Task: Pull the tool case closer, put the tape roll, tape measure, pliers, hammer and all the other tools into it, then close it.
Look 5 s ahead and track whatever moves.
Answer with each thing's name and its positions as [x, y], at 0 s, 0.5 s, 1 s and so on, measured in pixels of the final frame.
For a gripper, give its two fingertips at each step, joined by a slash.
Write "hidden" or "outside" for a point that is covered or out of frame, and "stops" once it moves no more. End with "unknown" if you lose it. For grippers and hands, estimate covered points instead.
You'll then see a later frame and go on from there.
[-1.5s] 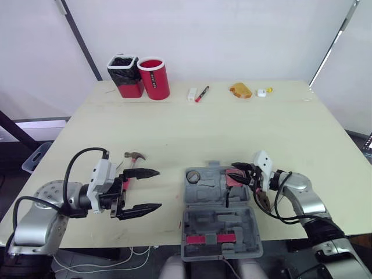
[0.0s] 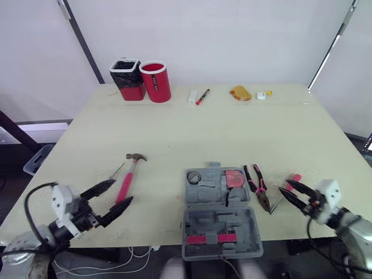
pink and black pliers: [257, 188] [257, 188] [257, 188] [257, 188] [257, 187] [258, 186] [263, 180] [241, 185] [211, 192] stops
pink-handled bit driver: [287, 192] [287, 192] [287, 192] [287, 192] [296, 200] [300, 204] stops
left gripper: [116, 180]/[133, 196] [75, 210]/[100, 213] [119, 179]/[138, 194] [160, 176]/[169, 203] [178, 178]/[179, 212] [181, 179]/[181, 215] [179, 177]/[180, 212] [166, 176]/[166, 210] [150, 176]/[149, 208] stops
right gripper: [285, 180]/[278, 188] [338, 210]/[319, 221] [301, 190]/[283, 203] [280, 186]/[261, 198] [270, 190]/[256, 197] [266, 191]/[259, 196] [272, 186]/[267, 191] [251, 186]/[248, 191] [223, 187]/[223, 193] [223, 189]/[223, 195] [223, 191]/[223, 198]

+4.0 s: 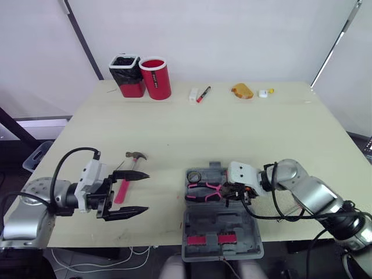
left gripper: [150, 176]/[149, 208] [150, 175]/[149, 207] [150, 175]/[150, 206] [150, 174]/[150, 205] [151, 174]/[151, 204] [152, 175]/[152, 205] [154, 177]/[154, 208] [155, 181]/[156, 211] [136, 182]/[146, 204] [124, 187]/[137, 206] [123, 196]/[136, 217]
right gripper: [223, 187]/[223, 193] [223, 189]/[223, 195] [223, 191]/[223, 198] [221, 192]/[221, 198] [213, 188]/[213, 192] [208, 187]/[209, 190] [209, 190]/[210, 193] [214, 183]/[215, 186] [254, 177]/[250, 182] [285, 180]/[277, 189] [296, 186]/[284, 201]

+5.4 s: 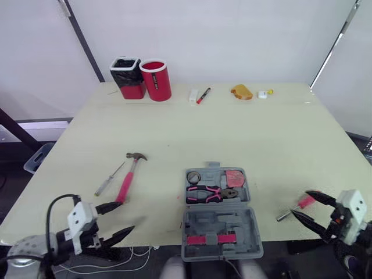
grey tool case: [220, 213] [220, 213] [220, 213] [220, 213] [220, 213] [221, 213] [218, 206] [214, 198] [213, 193] stops
pink and black pliers: [210, 194] [210, 194] [210, 194] [211, 194] [211, 194] [212, 194] [210, 188] [207, 181] [205, 177] stops
pink tape measure: [234, 178] [234, 178] [234, 178] [234, 178] [234, 178] [235, 178] [234, 173] [230, 168] [227, 164] stops
black tape roll: [193, 177] [193, 177] [193, 177] [193, 177] [194, 177] [194, 177] [194, 171] [191, 166] [189, 163] stops
left gripper: [123, 203]/[135, 226] [145, 205]/[153, 219] [168, 207]/[170, 212] [180, 207]/[180, 209] [185, 206]/[185, 208] [190, 205]/[190, 207] [188, 198]/[188, 199] [186, 191]/[186, 193] [185, 188]/[185, 189] stops
right gripper: [305, 191]/[291, 210] [282, 197]/[273, 209] [259, 202]/[256, 207] [249, 204]/[249, 206] [248, 204]/[248, 205] [246, 203]/[246, 205] [243, 198]/[243, 200] [239, 191]/[239, 192] [237, 185]/[237, 187] stops

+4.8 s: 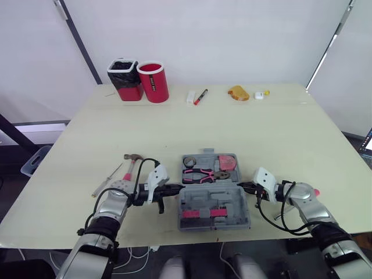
left gripper: [185, 185]/[185, 187] [185, 185]/[185, 187] [186, 185]/[186, 187] [186, 185]/[186, 187] [186, 184]/[186, 186] [186, 184]/[186, 186] [186, 184]/[186, 186] [186, 184]/[186, 186] [175, 186]/[175, 187] [133, 185]/[140, 190] [86, 206]/[106, 210]
right gripper: [237, 184]/[237, 185] [237, 183]/[237, 185] [238, 184]/[238, 185] [238, 183]/[238, 185] [238, 183]/[238, 185] [238, 183]/[238, 185] [239, 184]/[239, 186] [239, 184]/[239, 186] [252, 186]/[252, 187] [288, 189]/[288, 191] [340, 214]/[323, 217]

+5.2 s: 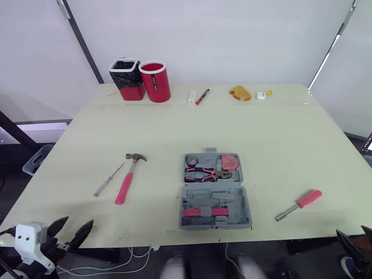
clear tester screwdriver: [108, 180] [108, 180] [108, 180] [108, 180] [107, 176] [128, 176] [155, 177] [181, 179] [202, 185] [205, 187] [208, 189]
left gripper: [68, 217]/[94, 220] [74, 201]/[99, 205] [89, 183]/[111, 188] [107, 178]/[115, 181] [108, 175]/[111, 176] [129, 175]/[131, 177] [155, 175]/[156, 178] [180, 177]/[181, 181] [201, 183]/[202, 187] [203, 187]/[204, 191] [204, 191]/[206, 194]
right gripper: [362, 226]/[337, 230] [331, 201]/[312, 215] [279, 173]/[270, 199] [256, 166]/[252, 195] [251, 167]/[248, 197] [252, 169]/[250, 199] [256, 171]/[254, 201] [259, 173]/[257, 202] [262, 174]/[259, 203] stops

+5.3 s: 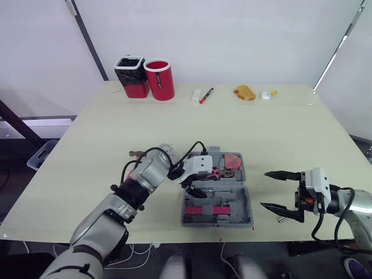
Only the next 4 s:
left gripper: [205, 194]/[207, 196] [208, 184]/[210, 187] [210, 184]/[212, 186] [213, 188]/[213, 191] [209, 185]/[210, 187] [184, 172]/[187, 175] [119, 190]/[135, 196] [99, 189]/[121, 194] [110, 173]/[132, 177]
right gripper: [264, 174]/[260, 203] [265, 175]/[261, 203] [264, 173]/[260, 202] [265, 173]/[260, 201] [269, 175]/[263, 201] [292, 181]/[280, 202] [331, 203]/[314, 218] [328, 198]/[312, 215] [297, 177]/[285, 200]

